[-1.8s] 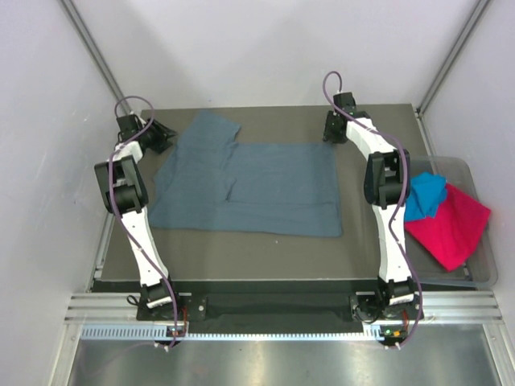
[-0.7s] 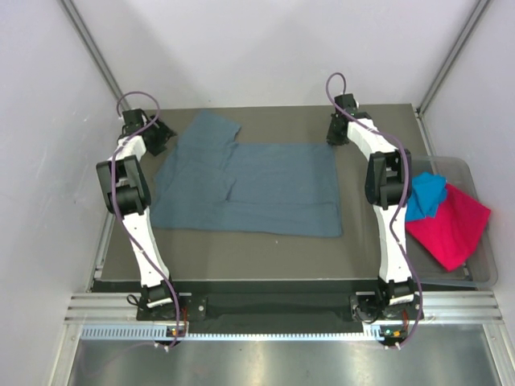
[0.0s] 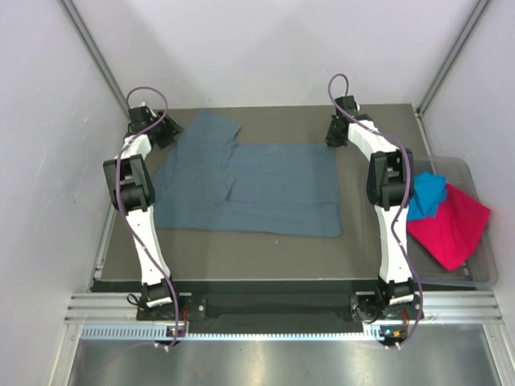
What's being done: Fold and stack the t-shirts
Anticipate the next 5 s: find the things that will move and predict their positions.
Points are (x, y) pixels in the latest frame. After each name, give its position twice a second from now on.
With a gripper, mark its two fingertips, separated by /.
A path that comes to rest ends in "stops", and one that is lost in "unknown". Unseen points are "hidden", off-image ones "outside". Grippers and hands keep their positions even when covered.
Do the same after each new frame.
robot's left gripper: (175, 139)/(183, 130) (182, 135)/(186, 132) (186, 134)/(186, 134) (180, 123)/(180, 123) (180, 123)/(180, 123) (181, 122)/(181, 122) (181, 123)/(181, 123) (182, 125)/(182, 125) (184, 131)/(184, 131) (178, 135)/(178, 135) (172, 140)/(172, 140)
robot's right gripper: (329, 145)/(329, 145) (328, 145)/(329, 145) (331, 144)/(331, 144) (333, 132)/(333, 132) (330, 132)/(340, 136) (328, 137)/(335, 139) (325, 144)/(331, 145) (326, 143)/(328, 143) (326, 142)/(327, 142) (327, 136)/(328, 136) (333, 150)/(334, 150)

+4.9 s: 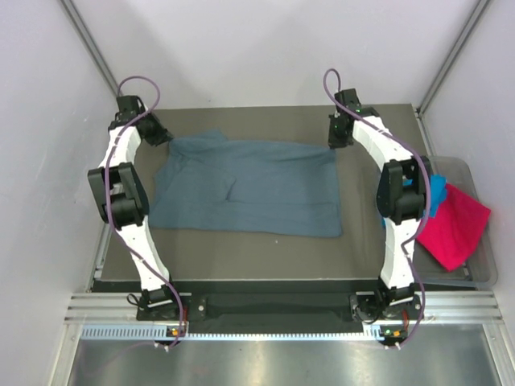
grey-blue t-shirt: (245, 187) (245, 197) (243, 200) stops
robot's left gripper: (172, 137)/(172, 137) (163, 157)/(163, 157) (155, 171)/(155, 171) (156, 186)/(156, 186) (141, 195)/(155, 184) (194, 170)/(207, 162) (226, 166)/(229, 164) (232, 180)/(234, 180) (225, 188)/(227, 188) (217, 195)/(219, 195) (178, 181)/(194, 175)
robot's right gripper: (332, 147)/(332, 147) (336, 165)/(337, 165) (333, 183)/(334, 183) (333, 187)/(334, 187) (331, 191)/(343, 192) (305, 185)/(311, 187) (306, 202)/(309, 203) (308, 201)/(309, 202) (308, 201)/(309, 202) (308, 201)/(309, 202) (288, 192)/(297, 193)

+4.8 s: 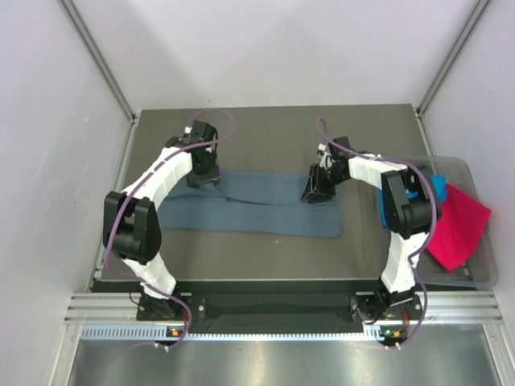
robot's left gripper: (198, 187)/(213, 184) (143, 191)/(155, 178) (153, 190)/(159, 180) (151, 192)/(157, 183) (145, 189)/(151, 179) (154, 193)/(160, 184) (158, 195)/(160, 192) (156, 199)/(156, 199) (151, 191)/(160, 179) (162, 188)/(165, 183) (158, 181)/(162, 175)
robot's right gripper: (302, 199)/(308, 202) (235, 176)/(247, 173) (216, 177)/(225, 177) (204, 179)/(211, 180) (203, 185)/(205, 186) (204, 195)/(209, 196) (208, 198)/(210, 199) (216, 198)/(218, 198) (210, 189)/(215, 191) stops

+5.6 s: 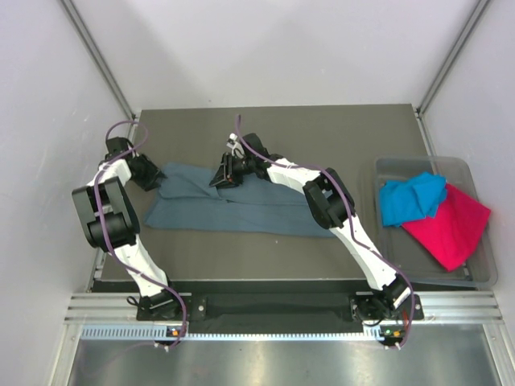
robot's left gripper: (160, 184)/(166, 177) (160, 185)/(166, 179) (165, 186)/(167, 185) (164, 187)/(164, 187) (162, 191)/(162, 191) (161, 200)/(161, 200) (155, 204)/(157, 202) (156, 202)/(162, 196) (154, 199)/(163, 191) (158, 194)/(166, 187) (158, 196)/(164, 190)
robot's right gripper: (210, 186)/(213, 188) (210, 186)/(213, 188) (210, 187)/(213, 188) (215, 194)/(216, 194) (216, 195)/(217, 195) (219, 199)/(220, 199) (223, 199)/(223, 200) (214, 189)/(219, 190) (207, 193)/(212, 194) (213, 200)/(217, 201) (210, 199)/(214, 200)

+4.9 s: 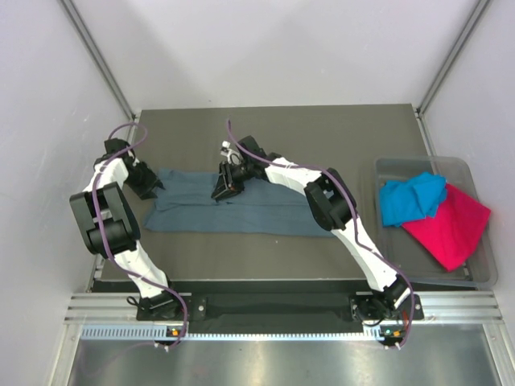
robot's left gripper: (157, 196)/(164, 189) (157, 201)/(165, 194) (157, 201)/(164, 194) (158, 195)/(163, 191) (170, 198)/(174, 193) (165, 215)/(169, 211) (159, 207)/(165, 201) (157, 218)/(168, 205) (148, 233)/(155, 219) (150, 238)/(155, 225) (154, 235)/(159, 223)
robot's right gripper: (211, 199)/(215, 200) (209, 198)/(212, 199) (212, 200)/(212, 200) (220, 205)/(220, 205) (222, 205)/(225, 206) (213, 189)/(215, 190) (212, 199)/(213, 200) (236, 192)/(246, 192) (302, 226)/(316, 213) (310, 236)/(319, 219) (310, 239)/(317, 223)

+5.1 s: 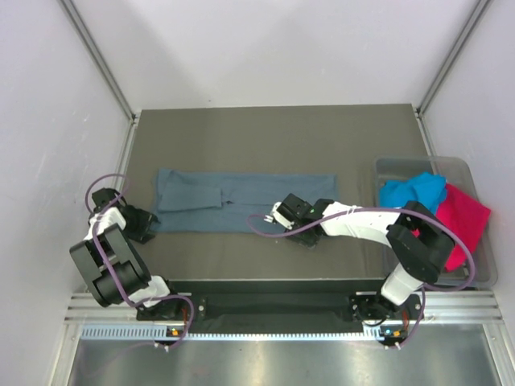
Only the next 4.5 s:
grey-blue t-shirt: (244, 203) (244, 203) (245, 203) (241, 207) (233, 211) (230, 213) (227, 215) stops
robot's left gripper: (153, 235)/(158, 223) (154, 230)/(157, 222) (156, 215)/(156, 215) (156, 184)/(156, 183) (147, 177)/(149, 172) (133, 180)/(140, 171) (153, 201)/(159, 191) (156, 200)/(161, 190) stops
robot's right gripper: (312, 240)/(317, 226) (311, 234)/(314, 226) (310, 233)/(310, 233) (282, 257)/(282, 257) (225, 272)/(228, 265) (230, 225)/(240, 214) (228, 173)/(237, 168) (230, 182)/(239, 178) (231, 181)/(234, 180) (237, 180)/(238, 180)

